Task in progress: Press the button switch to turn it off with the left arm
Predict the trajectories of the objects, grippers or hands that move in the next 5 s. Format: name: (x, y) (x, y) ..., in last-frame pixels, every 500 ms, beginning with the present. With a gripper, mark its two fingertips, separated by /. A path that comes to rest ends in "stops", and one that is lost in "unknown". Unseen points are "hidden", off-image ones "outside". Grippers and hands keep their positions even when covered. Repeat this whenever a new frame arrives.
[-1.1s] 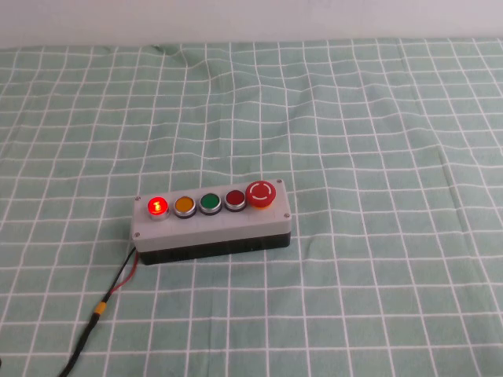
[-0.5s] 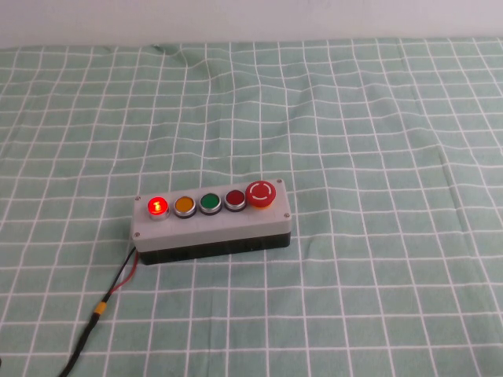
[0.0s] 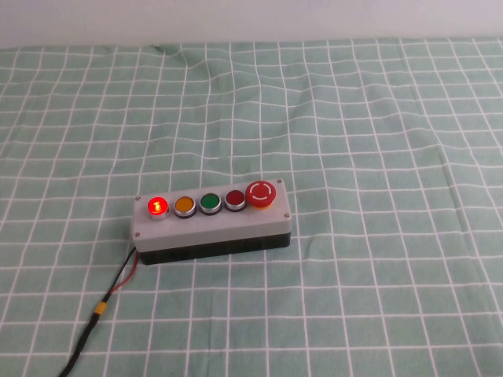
robot's left gripper: outside outside outside outside outside (52, 83)/(52, 83) (151, 172)/(151, 172) (168, 200)/(168, 200) (152, 127)/(152, 127) outside outside

